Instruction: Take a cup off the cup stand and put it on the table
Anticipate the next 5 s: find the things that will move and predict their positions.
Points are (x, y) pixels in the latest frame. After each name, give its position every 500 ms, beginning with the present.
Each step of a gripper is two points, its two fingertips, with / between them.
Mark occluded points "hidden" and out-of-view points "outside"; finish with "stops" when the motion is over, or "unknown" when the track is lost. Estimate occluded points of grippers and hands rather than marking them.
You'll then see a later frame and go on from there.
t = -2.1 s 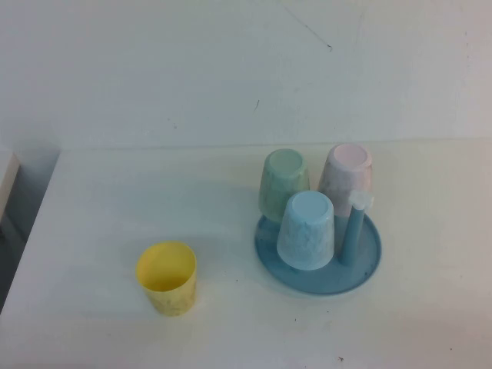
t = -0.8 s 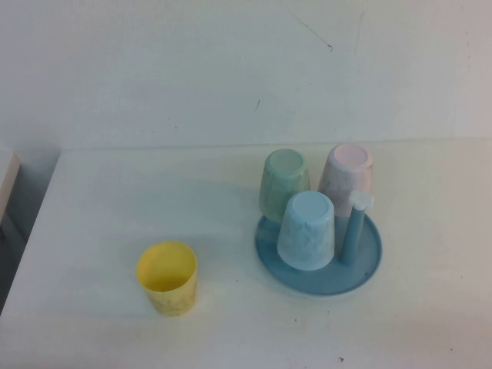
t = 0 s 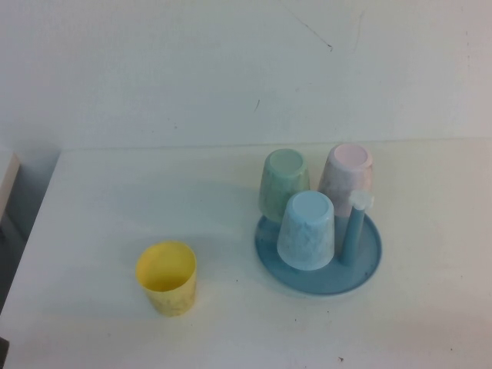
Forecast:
light blue cup: (306, 231) (306, 231) (306, 231) (306, 231) (303, 229) (292, 224) (286, 224) (306, 188) (327, 153) (372, 213) (373, 274)
robot's left gripper: (2, 342)/(2, 342) (72, 319)/(72, 319) (139, 183)/(139, 183) (258, 196)/(259, 197) (278, 192)/(319, 221) (287, 197)/(326, 224) (282, 198)/(316, 222) (303, 127)/(345, 150) (311, 112)/(354, 135) (354, 193)/(399, 213) (344, 269)/(379, 270)

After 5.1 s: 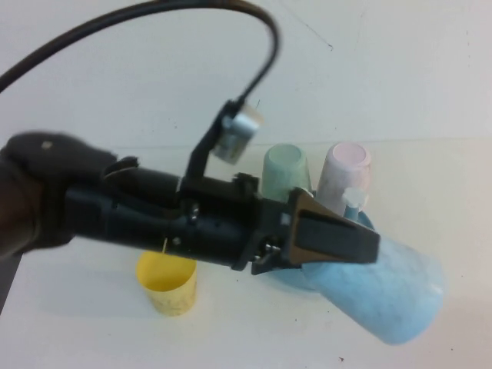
light blue cup: (374, 286) (339, 222) (341, 148) (343, 148) (337, 145) (331, 135) (327, 124) (331, 113) (360, 118) (430, 186) (471, 246)
robot's left gripper: (340, 258)/(368, 248) (310, 209)/(331, 183) (308, 152)/(325, 101) (312, 157)/(328, 102) (314, 158)/(329, 103) (307, 142)/(321, 88) (305, 134)/(322, 87) (311, 140)/(334, 106) (251, 121)/(262, 85) (203, 187)/(204, 187) (177, 194)/(177, 194)
robot's right gripper: outside outside (404, 283)/(417, 243) (367, 226)/(372, 192) (364, 178)/(368, 146) (331, 160)/(332, 153) (332, 157)/(333, 154) (333, 154)/(334, 151) (356, 139)/(357, 137) (458, 242)/(459, 240) (483, 260)/(484, 258)

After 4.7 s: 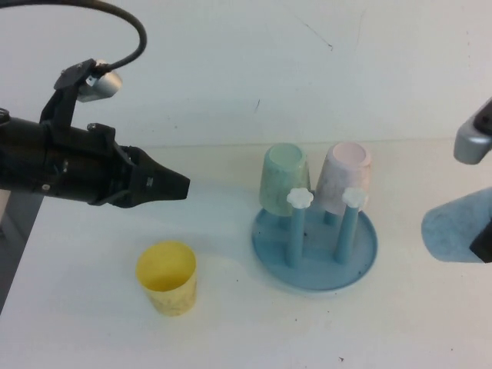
light blue cup: (466, 226) (475, 260) (472, 264) stops
robot's left gripper: (190, 191)/(191, 191) (175, 195)/(176, 195) (173, 192)/(173, 192) (165, 198)/(165, 198) (125, 202)/(125, 202) (46, 260)/(46, 260) (39, 306)/(39, 306) outside outside stops
robot's right gripper: (479, 253)/(480, 251) (488, 277)/(489, 276) (476, 285)/(479, 282) (454, 248)/(463, 240) (490, 174)/outside (467, 203)/(468, 202) (467, 268)/(467, 268) (467, 267)/(467, 267) outside outside outside

